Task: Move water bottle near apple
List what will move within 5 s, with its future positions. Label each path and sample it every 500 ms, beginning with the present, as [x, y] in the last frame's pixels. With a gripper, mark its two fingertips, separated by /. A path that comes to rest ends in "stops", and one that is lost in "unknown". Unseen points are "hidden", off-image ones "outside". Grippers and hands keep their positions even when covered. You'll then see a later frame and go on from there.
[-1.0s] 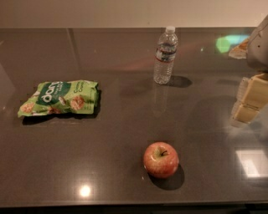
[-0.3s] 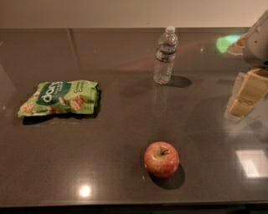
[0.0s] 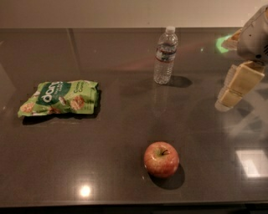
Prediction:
clear plastic water bottle: [165, 57] [165, 57] [165, 57] [165, 57] [165, 57] [165, 57] [165, 57] [166, 57] [170, 57] [174, 61] [177, 68]
robot gripper: [220, 109]/[223, 46] [207, 94]/[215, 38] [197, 80]/[209, 33] [185, 74]/[198, 33] [173, 69]/[187, 32] [164, 66]/[179, 32] [157, 61]/[171, 34] [158, 57]/[166, 43] [161, 56]/[169, 43] [166, 60]/[173, 46] [169, 69]/[177, 53]

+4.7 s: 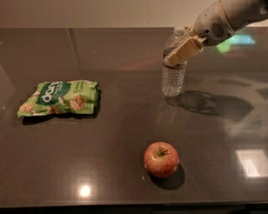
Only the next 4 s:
clear plastic water bottle: [175, 63] [178, 71] [174, 79] [169, 88] [167, 94] [166, 101] [164, 103] stops
robot gripper: [167, 62]/[175, 47] [169, 73]/[177, 56] [166, 82]/[174, 64] [161, 90]/[169, 73] [159, 98]/[167, 80] [157, 105]/[165, 86] [155, 107]/[164, 88] [156, 112]/[164, 83] [162, 127]/[168, 66]

